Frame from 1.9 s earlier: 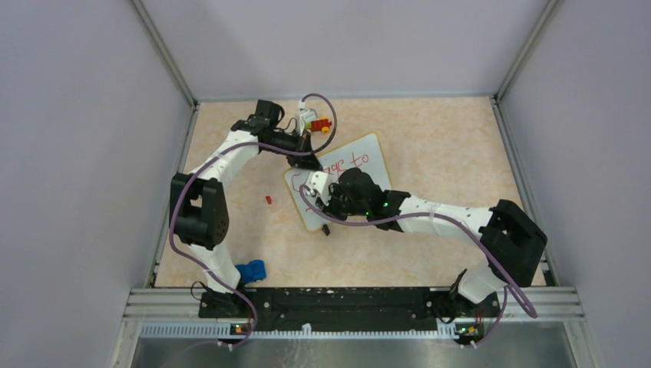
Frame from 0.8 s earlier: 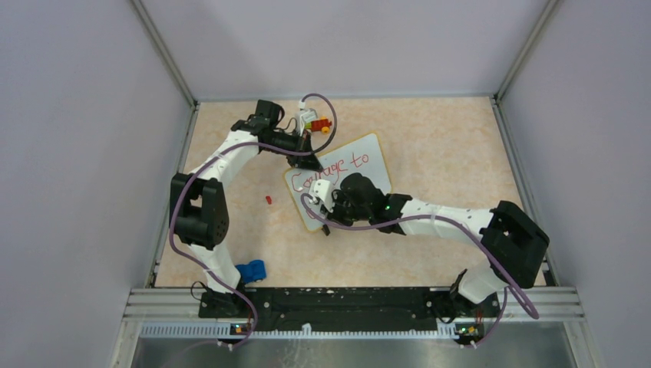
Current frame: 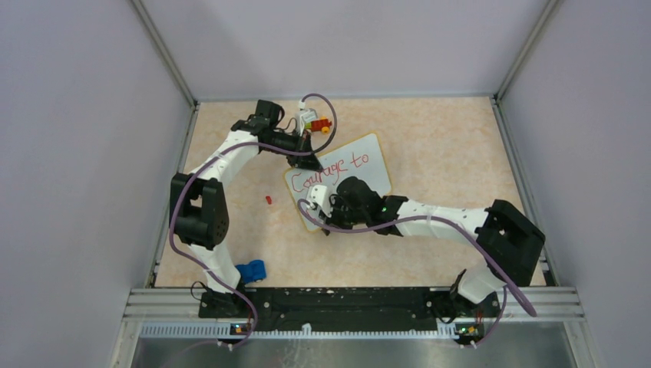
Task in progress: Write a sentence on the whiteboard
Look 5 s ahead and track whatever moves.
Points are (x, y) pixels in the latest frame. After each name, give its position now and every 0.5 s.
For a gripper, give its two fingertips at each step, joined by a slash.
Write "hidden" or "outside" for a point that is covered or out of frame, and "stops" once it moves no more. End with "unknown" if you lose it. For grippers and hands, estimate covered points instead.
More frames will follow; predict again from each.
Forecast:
robot's right gripper: (326, 222)/(327, 220) (323, 223)/(323, 221) (327, 212)/(328, 210) (331, 210)/(331, 208) (333, 207)/(333, 205) (332, 206)/(333, 204) (327, 200)/(328, 199) (327, 204)/(328, 202) (332, 214)/(333, 212) stops

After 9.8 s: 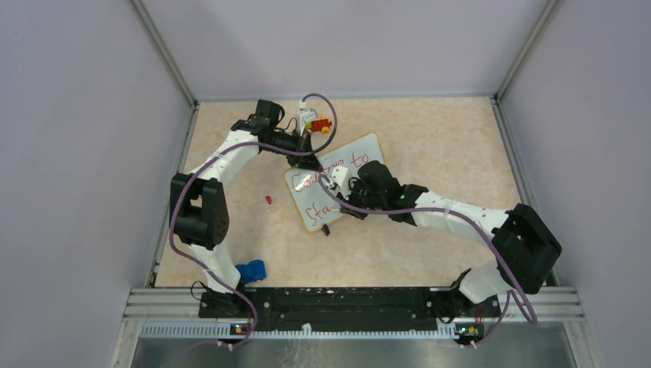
white marker with red tip: (342, 209) (343, 206) (343, 205) (344, 207) (345, 208) (345, 205) (345, 204) (346, 204) (348, 205) (351, 205) (352, 199)
robot's right gripper: (342, 208)/(342, 206) (343, 204)/(344, 202) (342, 201)/(343, 200) (344, 206)/(345, 204) (344, 206)/(345, 204) (345, 203)/(346, 202) (344, 202)/(344, 201) (345, 201)/(346, 199) (348, 205)/(349, 204) (351, 203)/(351, 202) (351, 198)/(352, 196)

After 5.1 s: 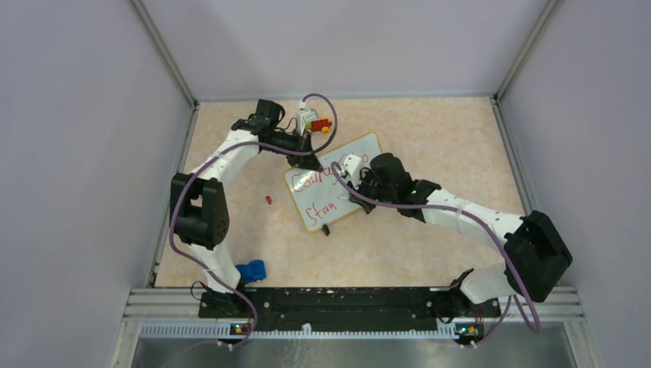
white marker with red tip: (351, 198) (349, 202) (352, 204) (350, 191) (351, 193) (355, 205) (356, 203) (363, 198) (363, 194) (363, 192) (368, 190)
robot's right gripper: (351, 197)/(351, 195) (348, 200)/(349, 199) (351, 203)/(352, 201) (350, 190)/(351, 188) (350, 191)/(351, 189) (356, 204)/(356, 203) (352, 202)/(353, 200) (363, 196)/(364, 194) (363, 192)/(364, 190) (363, 190)/(364, 189) (369, 187)/(369, 186)

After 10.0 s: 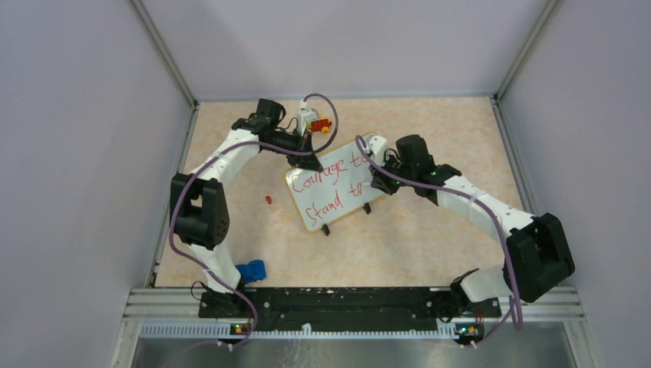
white marker with red tip: (373, 184) (376, 192) (376, 178) (378, 184) (381, 192) (379, 176) (382, 184) stops
robot's right gripper: (373, 182)/(374, 181) (377, 191)/(378, 190) (376, 175)/(377, 173) (376, 177)/(377, 176) (381, 190)/(382, 189) (379, 172)/(380, 171) (383, 190)/(384, 188) (382, 175)/(383, 173) (389, 182)/(390, 181) (387, 182)/(388, 181) (386, 186)/(387, 185)

